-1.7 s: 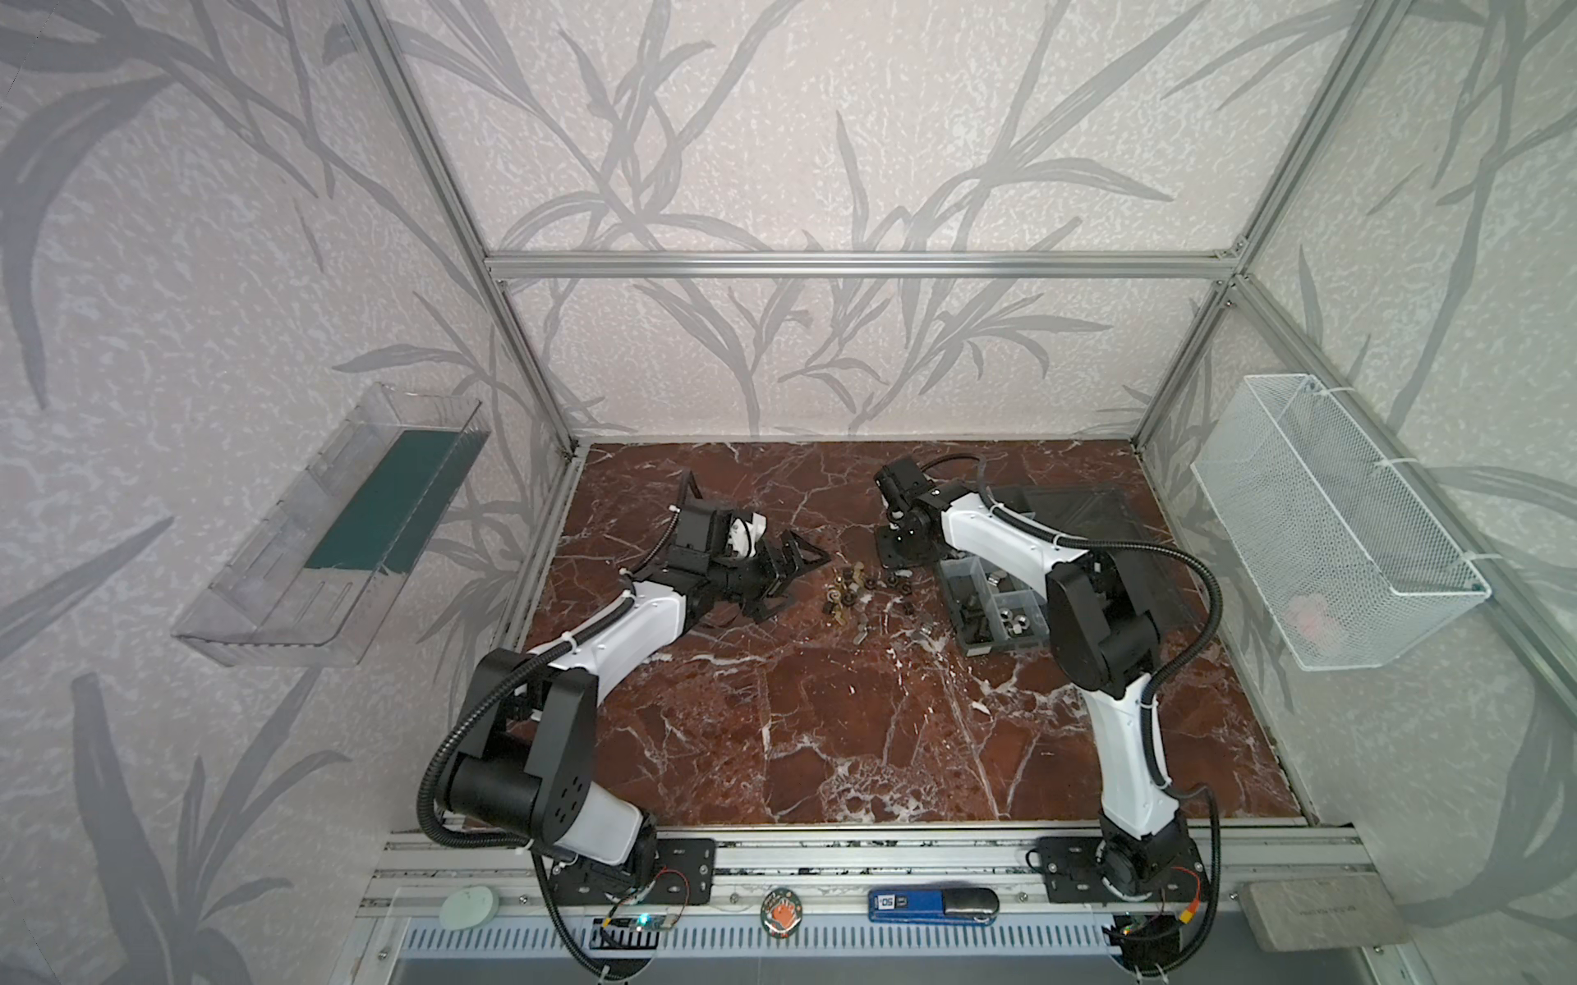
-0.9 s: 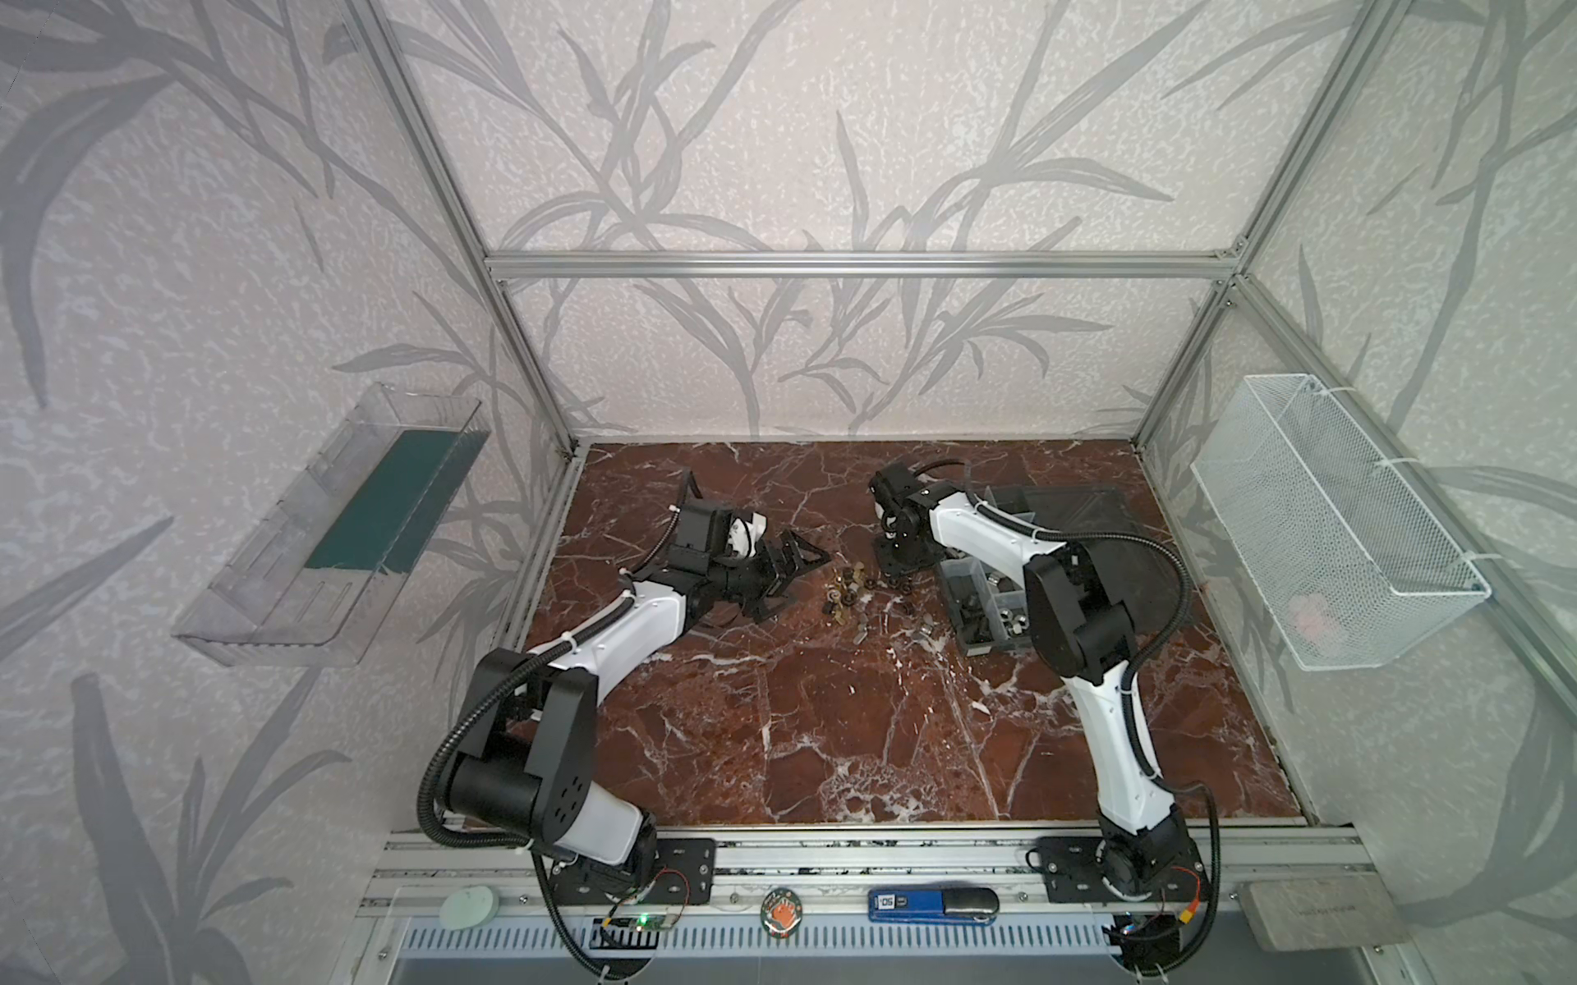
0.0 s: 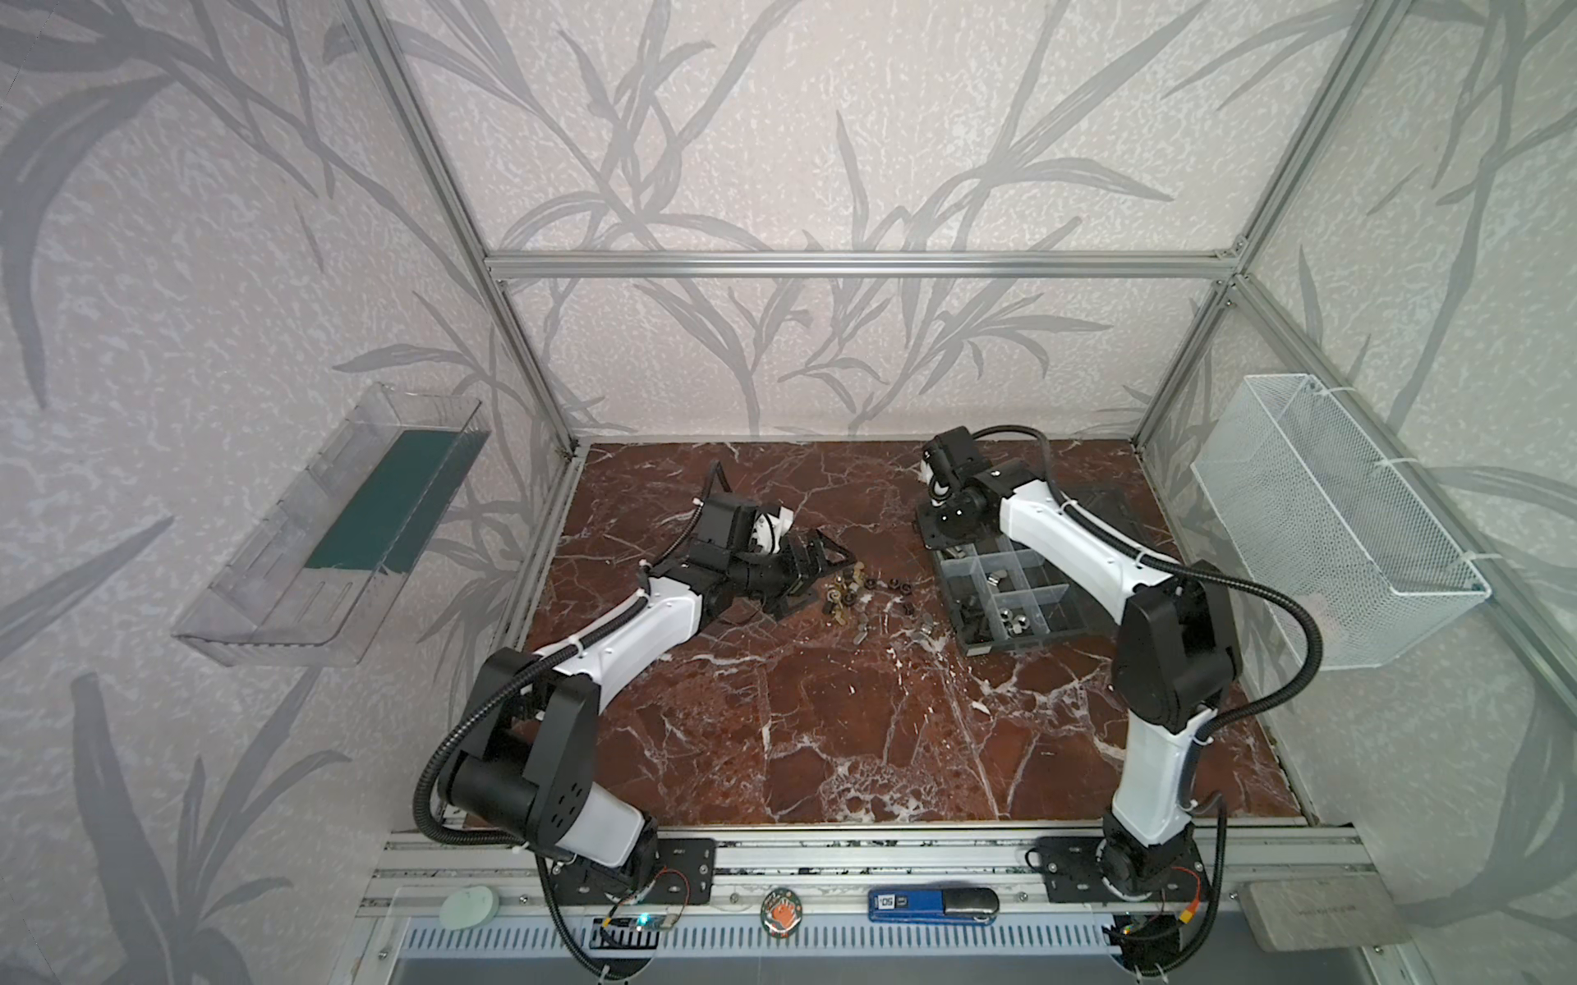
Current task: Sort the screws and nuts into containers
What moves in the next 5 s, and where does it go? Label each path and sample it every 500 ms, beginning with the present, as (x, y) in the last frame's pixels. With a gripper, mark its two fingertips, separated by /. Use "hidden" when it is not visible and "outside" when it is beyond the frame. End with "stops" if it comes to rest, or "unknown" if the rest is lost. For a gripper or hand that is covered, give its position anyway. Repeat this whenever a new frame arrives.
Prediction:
small silver screw: (954, 544) (998, 560) hidden hidden hidden hidden hidden hidden hidden hidden hidden
small silver screw: (860, 635) (860, 635) (860, 635) (860, 635) (860, 635) (860, 635) (860, 635) (870, 626) (933, 590) (986, 580) (1015, 576)
robot's left gripper: (821, 594)/(855, 560) (833, 593)/(869, 562) (830, 596)/(867, 565) (823, 593)/(859, 561) (787, 608)/(816, 568) (787, 616)/(813, 575) (785, 622)/(811, 581) (784, 624)/(812, 583) (818, 600)/(852, 568) (879, 580)/(918, 555) (881, 590)/(924, 568)
robot's right gripper: (931, 535)/(942, 533) (991, 560)/(1003, 560) (988, 564)/(1009, 563) (926, 556)/(951, 551) (865, 613)/(891, 603) (850, 640)/(876, 631) (850, 637)/(869, 630) (856, 631)/(868, 627) (911, 571)/(922, 569) (999, 563)/(1010, 563) (992, 578)/(1007, 578)

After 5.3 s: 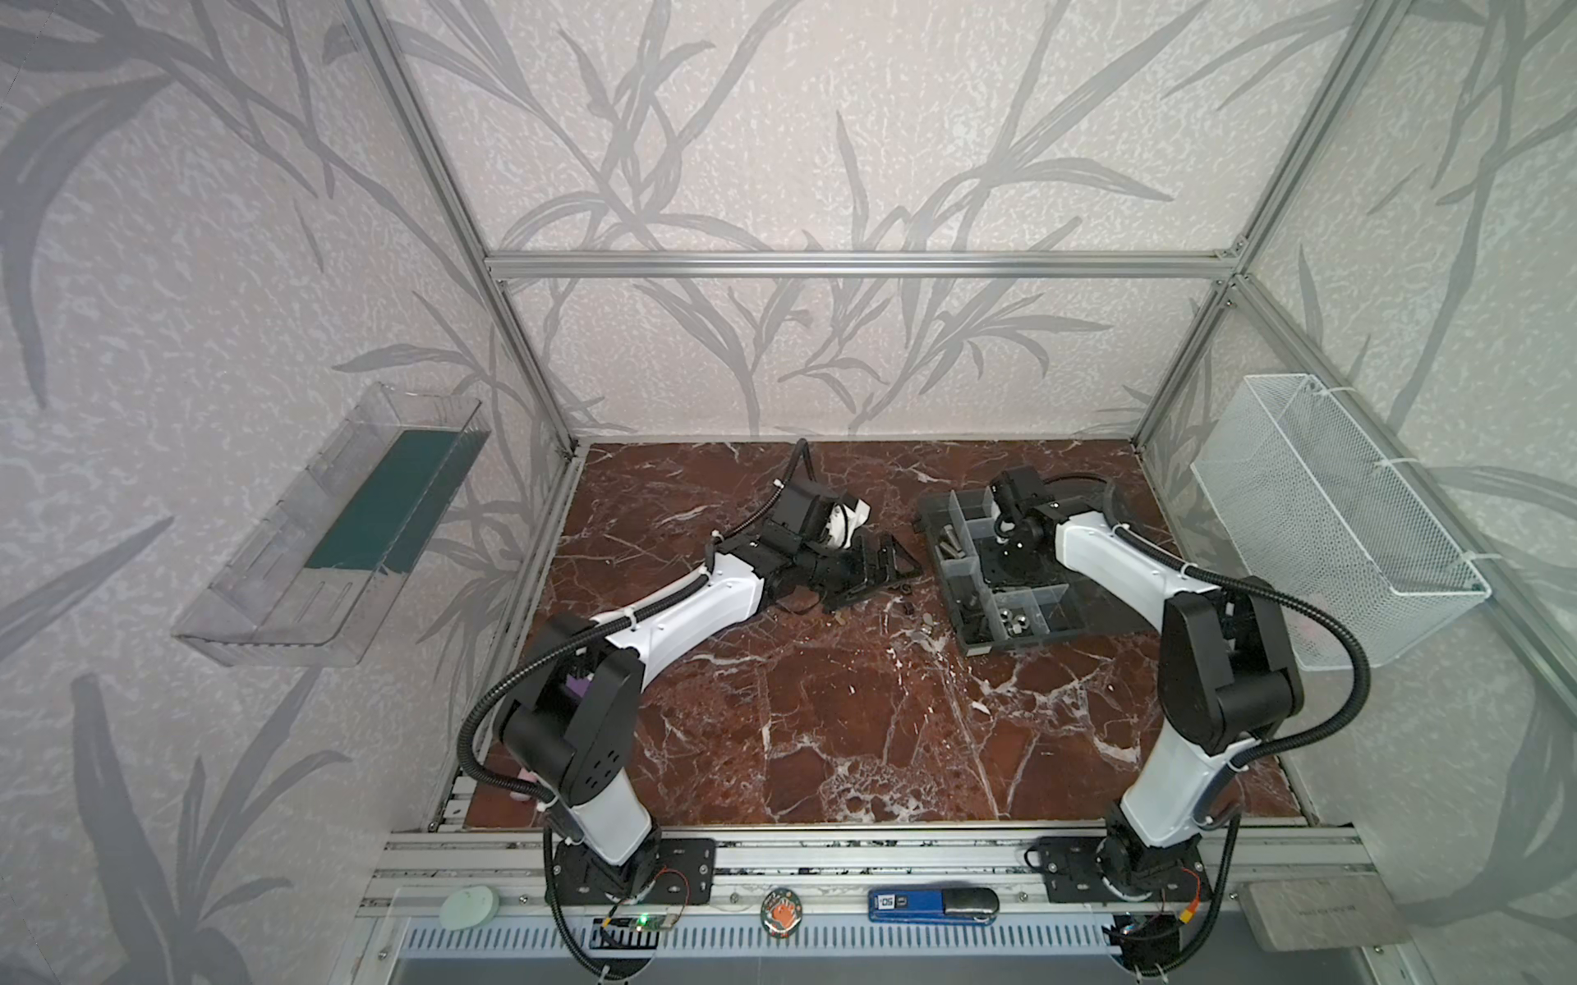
small silver screw: (924, 635) (924, 635) (924, 635) (924, 635) (925, 635) (928, 633) (962, 601) (1014, 570) (1023, 571) hidden hidden
robot's left gripper: (879, 592)/(922, 572) (839, 603)/(882, 580) (810, 620)/(850, 591) (814, 616)/(853, 588) (815, 618)/(853, 589) (817, 613)/(855, 584) (835, 587)/(874, 559) (869, 585)/(910, 560) (867, 587)/(909, 562) (866, 587)/(908, 562) (833, 581)/(871, 552)
robot's right gripper: (989, 577)/(1011, 577) (942, 560)/(971, 555) (900, 621)/(929, 613) (910, 634)/(938, 629) (910, 630)/(931, 628) (915, 628)/(927, 627) (953, 568)/(965, 567) (1006, 550)/(1018, 552) (1000, 567)/(1013, 568) (993, 569)/(1013, 570) (946, 549)/(971, 547)

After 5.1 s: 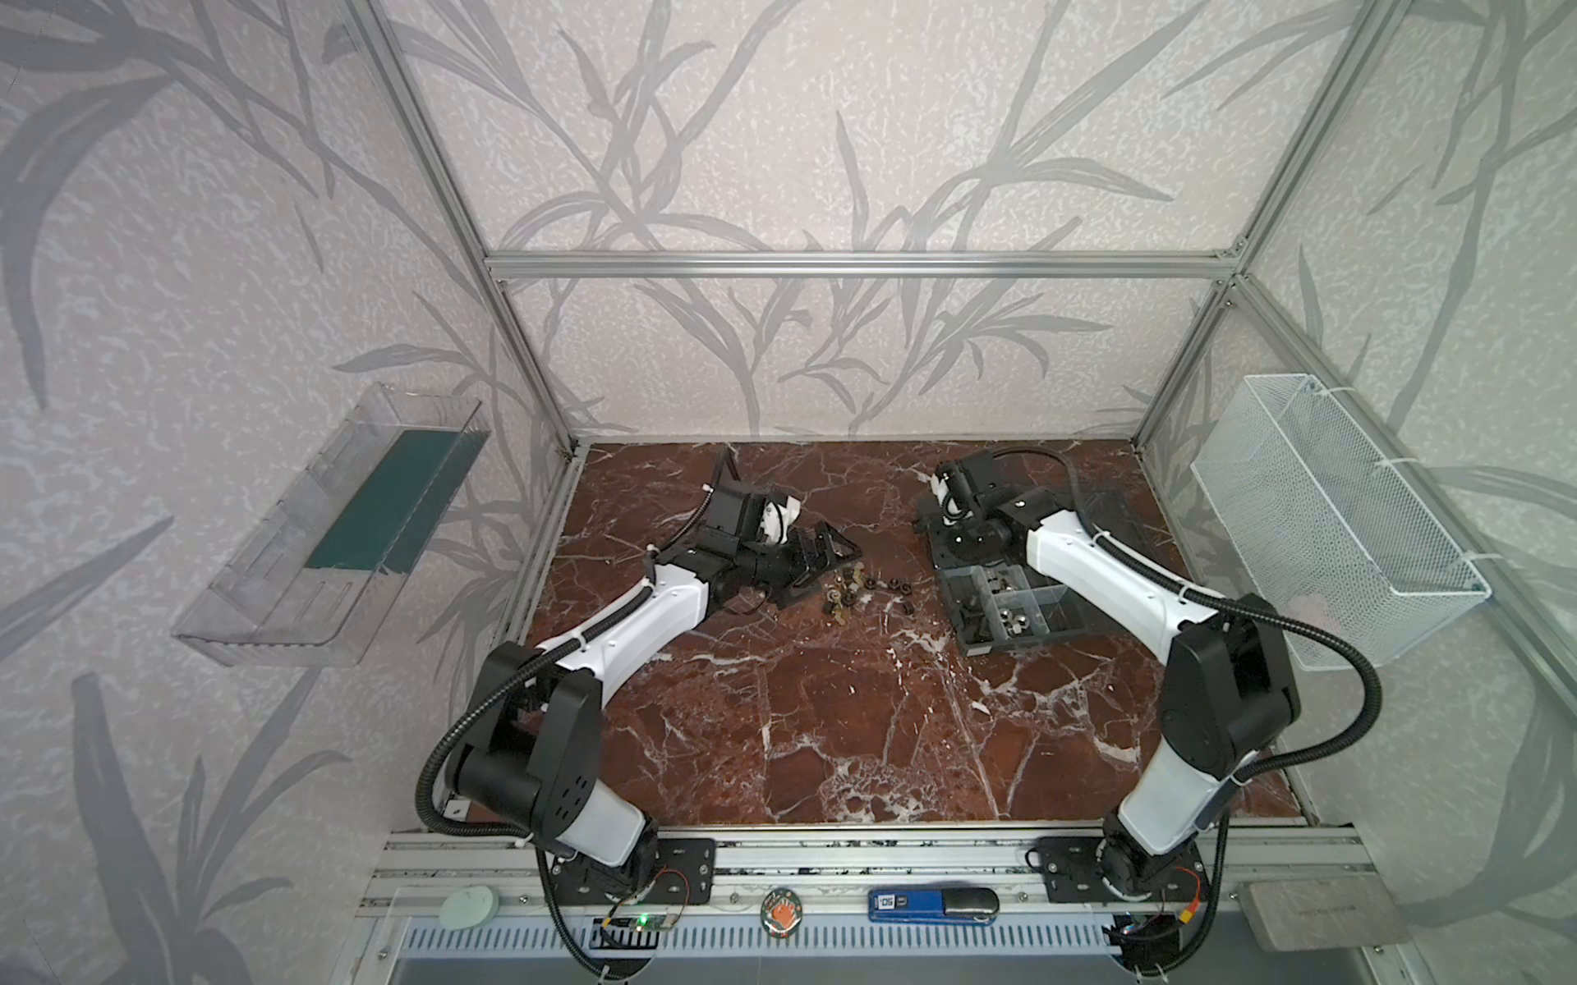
small silver nut: (865, 596) (865, 596) (865, 596) (865, 596) (865, 596) (897, 586) (989, 588) (1040, 606) hidden hidden hidden
robot's left gripper: (824, 585)/(862, 553) (804, 595)/(838, 560) (803, 592)/(836, 558) (802, 591)/(835, 556) (802, 590)/(835, 555) (807, 592)/(840, 557) (852, 586)/(890, 558) (864, 591)/(903, 563) (863, 592)/(903, 565) (856, 589)/(896, 562) (811, 590)/(845, 557)
robot's right gripper: (928, 552)/(953, 549) (861, 573)/(885, 566) (845, 588)/(864, 582) (846, 590)/(859, 586) (852, 592)/(860, 590) (880, 574)/(888, 572) (972, 572)/(980, 571) (1015, 596)/(1024, 596) (1010, 613)/(1024, 613) (988, 584)/(1024, 583) (899, 584)/(930, 575)

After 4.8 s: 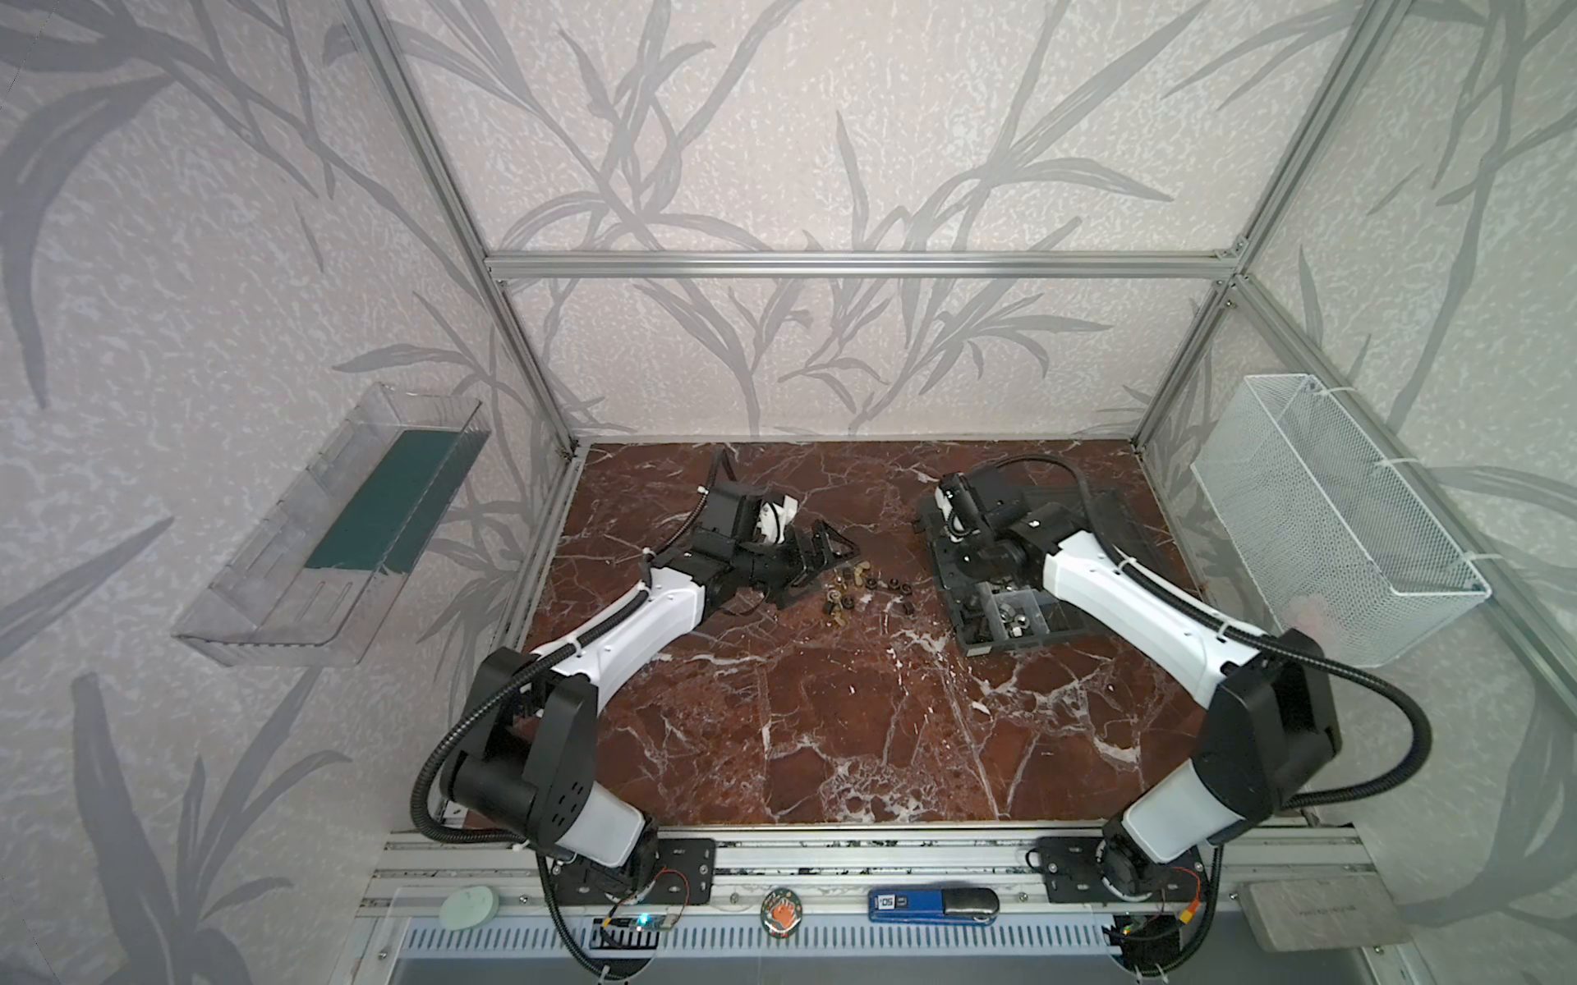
black screw: (904, 606) (904, 606) (904, 606) (904, 606) (923, 590) (981, 544) (998, 534) hidden hidden hidden hidden
robot's right gripper: (931, 569)/(968, 561) (894, 603)/(916, 595) (901, 605)/(918, 598) (904, 610)/(913, 607) (912, 588)/(919, 586) (964, 544)/(971, 544) (980, 538)/(988, 538) (973, 540)/(989, 540) (901, 558)/(919, 553) (886, 584)/(905, 578) (884, 586)/(901, 580)

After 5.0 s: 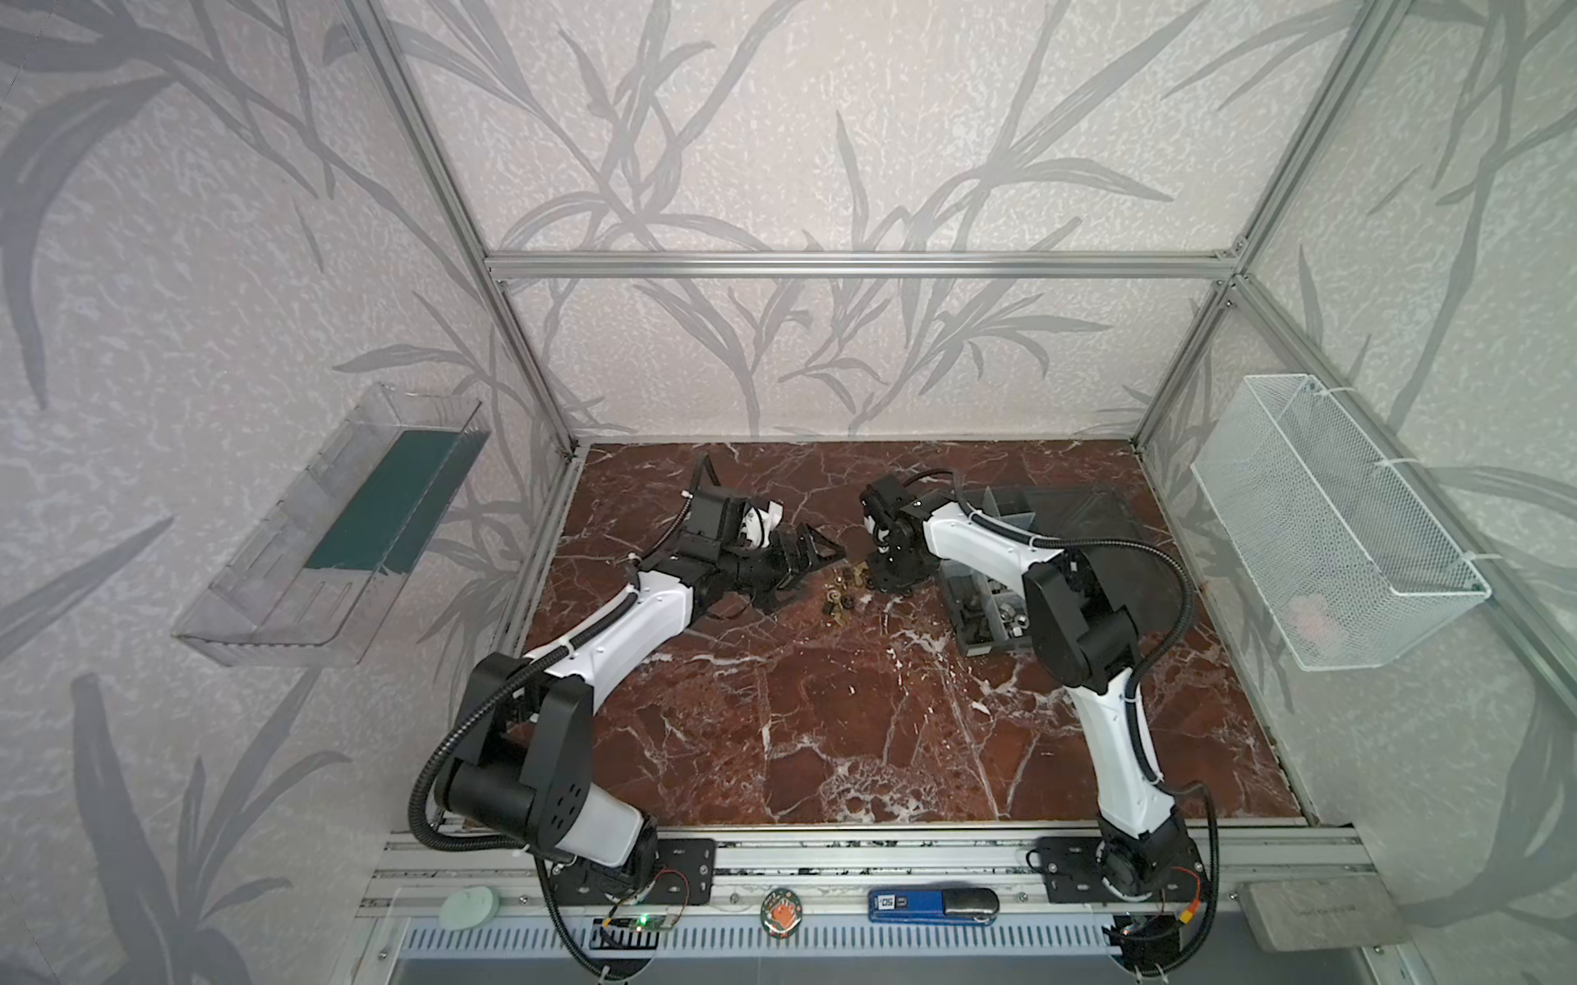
black screw: (890, 586) (901, 571) (946, 548) (1005, 522) hidden hidden hidden hidden hidden hidden hidden
black screw: (904, 591) (904, 591) (904, 591) (904, 591) (904, 591) (904, 591) (904, 591) (904, 591) (922, 574) (943, 554) (987, 529)
robot's right gripper: (885, 586)/(901, 580) (892, 581)/(903, 577) (950, 518)/(962, 516) (985, 529)/(998, 528) (978, 536)/(1001, 535) (906, 553)/(930, 545) (893, 586)/(917, 577) (899, 594)/(919, 586) (899, 596)/(913, 591) (908, 581)/(919, 577) (977, 522)/(989, 521)

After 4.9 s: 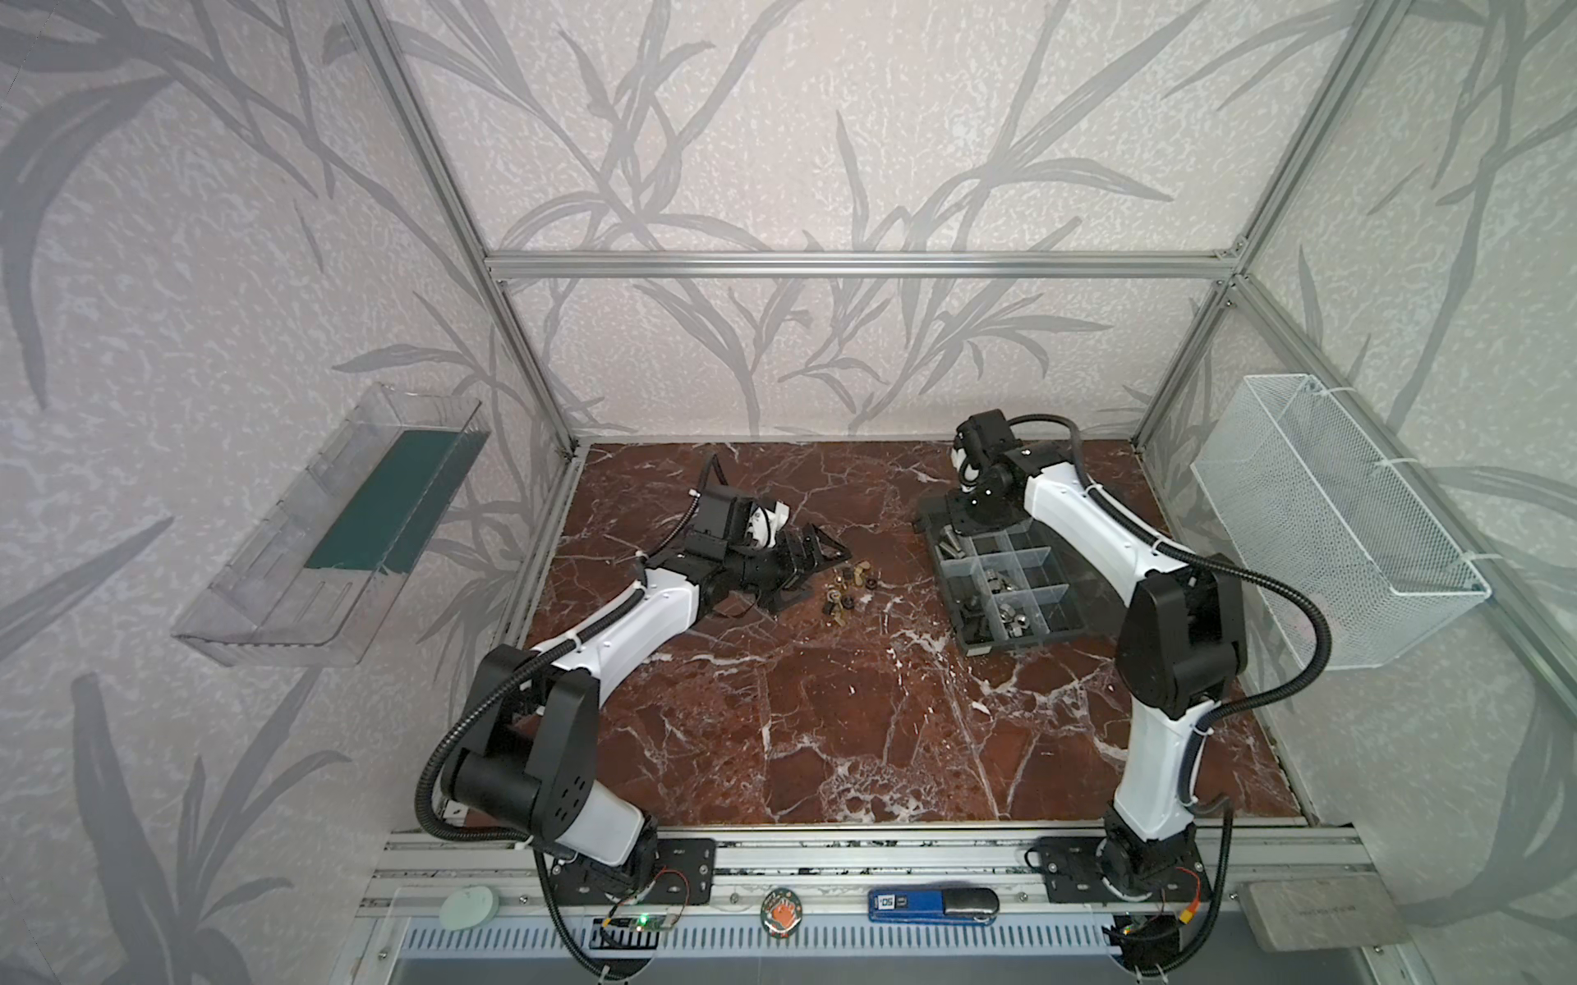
black screw: (870, 584) (870, 584) (870, 584) (870, 584) (870, 584) (870, 584) (877, 581) (890, 577) (921, 563) (993, 533) (1003, 539)
robot's right gripper: (959, 525)/(971, 524) (986, 539)/(998, 539) (978, 542)/(999, 541) (915, 540)/(946, 532) (864, 581)/(892, 571) (857, 583)/(881, 574) (861, 583)/(878, 577) (865, 584)/(877, 579) (906, 559)/(919, 555) (982, 534)/(995, 533) (977, 549)/(997, 548)

